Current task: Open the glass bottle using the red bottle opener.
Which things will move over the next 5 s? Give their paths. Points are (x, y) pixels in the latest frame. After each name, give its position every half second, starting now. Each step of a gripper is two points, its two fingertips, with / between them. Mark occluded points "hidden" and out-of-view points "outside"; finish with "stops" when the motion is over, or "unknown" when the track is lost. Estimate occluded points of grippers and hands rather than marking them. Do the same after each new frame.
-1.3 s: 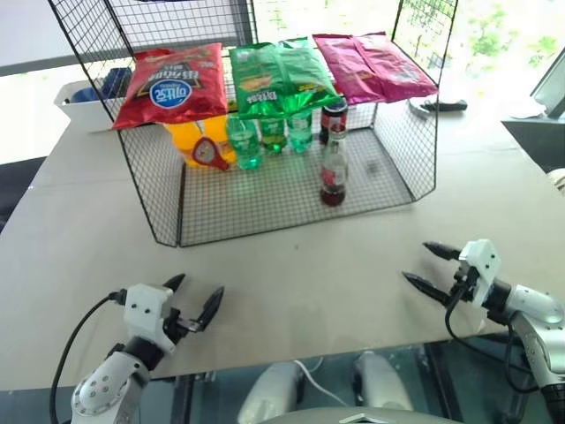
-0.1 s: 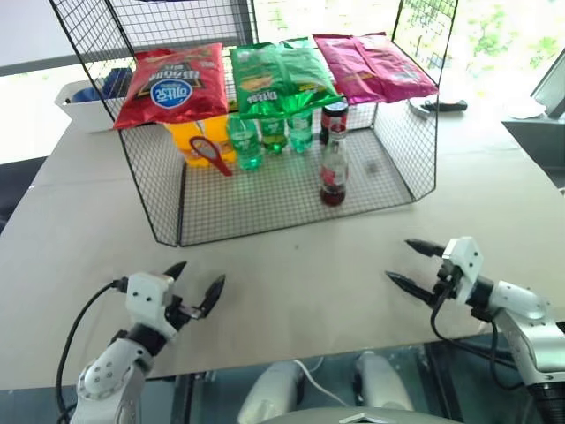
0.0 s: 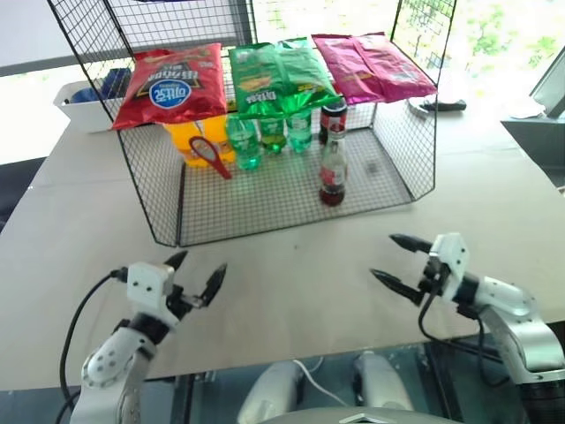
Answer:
red bottle opener: (208, 155) (207, 154) (206, 153) (208, 153) (215, 147) (226, 146) (270, 198) (303, 238) (313, 243) (339, 216) (389, 158)
left gripper: (187, 251)/(226, 263) (187, 214)/(227, 223) (186, 176)/(228, 182) (188, 147)/(227, 149) (204, 151)/(220, 151) (221, 155)/(227, 157) (262, 205)/(266, 208) (293, 242)/(297, 246) (304, 245)/(308, 250) (307, 219)/(316, 228) (298, 176)/(321, 191)
right gripper: (369, 269)/(389, 236) (353, 251)/(375, 215) (337, 233)/(361, 194) (324, 218)/(350, 177) (323, 218)/(348, 177) (322, 220)/(347, 178) (326, 255)/(343, 217) (327, 281)/(336, 251) (324, 274)/(331, 256) (340, 242)/(349, 233) (383, 181)/(397, 178)

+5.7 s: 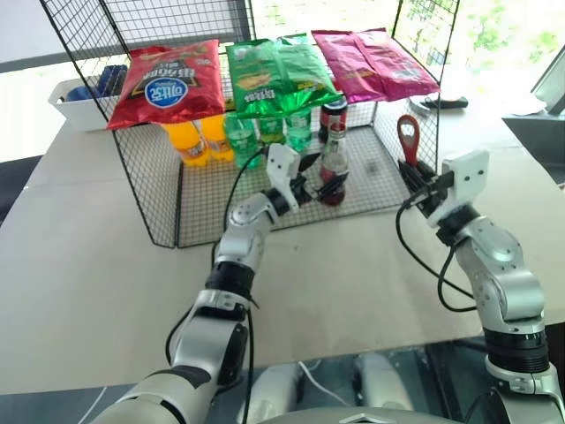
red bottle opener: (409, 140) (390, 146) (388, 144) (383, 142) (374, 140) (370, 140) (366, 140) (365, 140) (358, 142) (331, 153) (292, 193)
glass cola bottle: (334, 170) (331, 169) (310, 176) (293, 197) (285, 221) (284, 223) (284, 225) stops
red bottle cap: (336, 128) (335, 127) (307, 134) (287, 154) (280, 182) (279, 188) (278, 193) stops
left gripper: (320, 153)/(348, 174) (330, 155)/(357, 174) (306, 164)/(335, 182) (288, 183)/(319, 201) (282, 203)/(312, 223) (281, 192)/(316, 217) (282, 187)/(320, 214) (288, 185)/(319, 210) (290, 183)/(311, 200) stops
right gripper: (398, 160)/(415, 161) (381, 164)/(396, 163) (380, 163)/(395, 162) (375, 160)/(390, 159) (366, 159)/(381, 157) (363, 158)/(378, 157) (360, 158)/(374, 156) (358, 158)/(373, 156) (353, 159)/(368, 157) (333, 170)/(343, 162) (305, 193)/(306, 182)

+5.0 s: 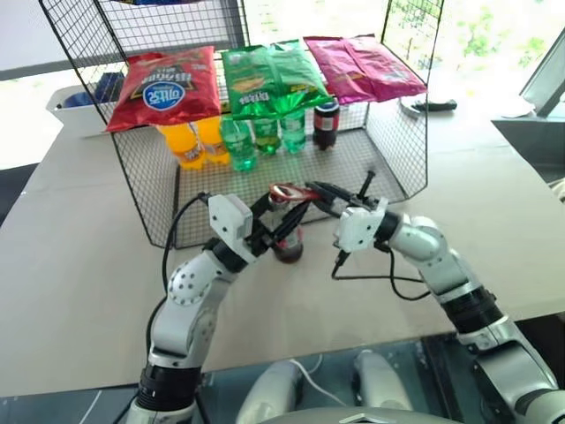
red bottle opener: (292, 193) (289, 193) (288, 193) (288, 193) (284, 186) (285, 183) (293, 176) (302, 169) (307, 166) stops
right gripper: (305, 193)/(306, 182) (301, 190)/(300, 180) (299, 190)/(298, 181) (298, 191)/(297, 181) (297, 180)/(294, 170) (298, 172)/(295, 161) (302, 172)/(302, 161) (306, 173)/(311, 164) (308, 174)/(316, 166) stops

